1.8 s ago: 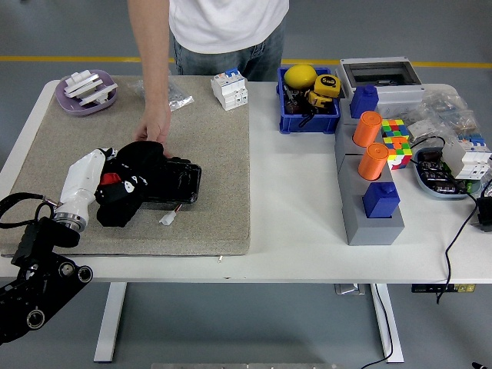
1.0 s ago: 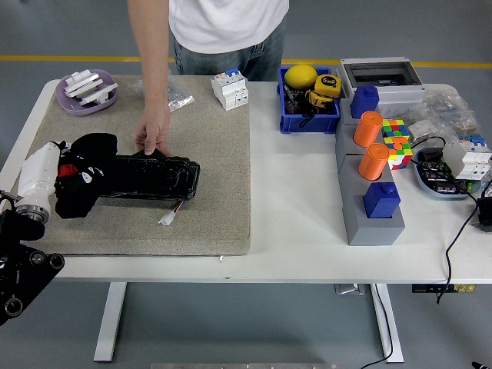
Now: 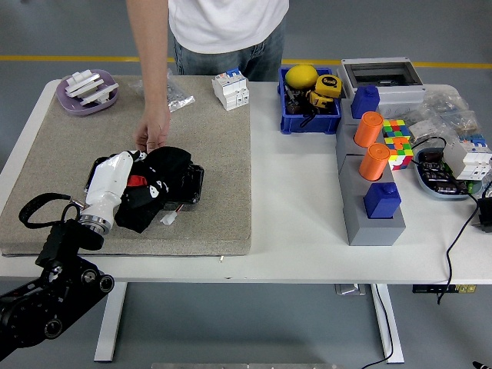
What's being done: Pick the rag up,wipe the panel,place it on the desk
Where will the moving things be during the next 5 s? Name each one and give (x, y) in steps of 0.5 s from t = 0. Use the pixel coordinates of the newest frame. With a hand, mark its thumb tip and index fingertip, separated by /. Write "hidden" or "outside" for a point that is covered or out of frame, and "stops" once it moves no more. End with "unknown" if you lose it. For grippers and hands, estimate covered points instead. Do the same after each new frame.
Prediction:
black rag with red patch: (151, 187) (178, 198) (152, 186) (114, 177) (90, 173) (92, 172) (142, 184) (173, 196) (157, 190) (131, 181) (102, 175)
left robot hand: (168, 185)/(159, 160) (194, 198)/(189, 171) (170, 184)/(160, 159) (133, 174)/(115, 152) (109, 170)/(89, 148) (110, 169)/(92, 147) (159, 182)/(148, 157) (189, 196)/(183, 169) (174, 190)/(164, 164) (149, 178)/(134, 155) (120, 173)/(103, 149)

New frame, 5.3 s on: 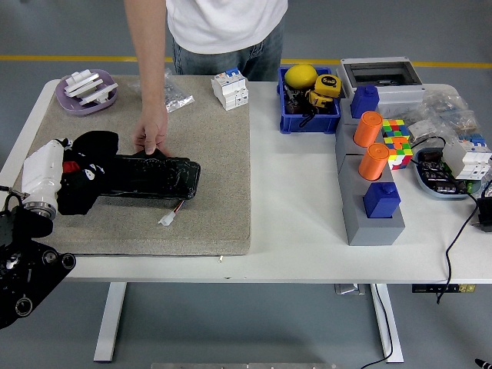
black rag with red patch: (85, 171) (54, 170) (44, 183) (43, 189) (47, 188) stops
left robot hand: (104, 168)/(84, 146) (72, 165)/(52, 144) (63, 177)/(42, 157) (61, 184)/(40, 163) (64, 184)/(48, 160) (65, 176)/(46, 156) (71, 164)/(47, 141) (88, 134)/(59, 110) (86, 115)/(60, 95) (61, 108)/(50, 98) (49, 98)/(38, 91)
human hand: (148, 154)/(139, 151) (150, 153)/(140, 151) (151, 49)/(142, 52) (94, 22)/(86, 25) outside outside outside outside outside outside outside

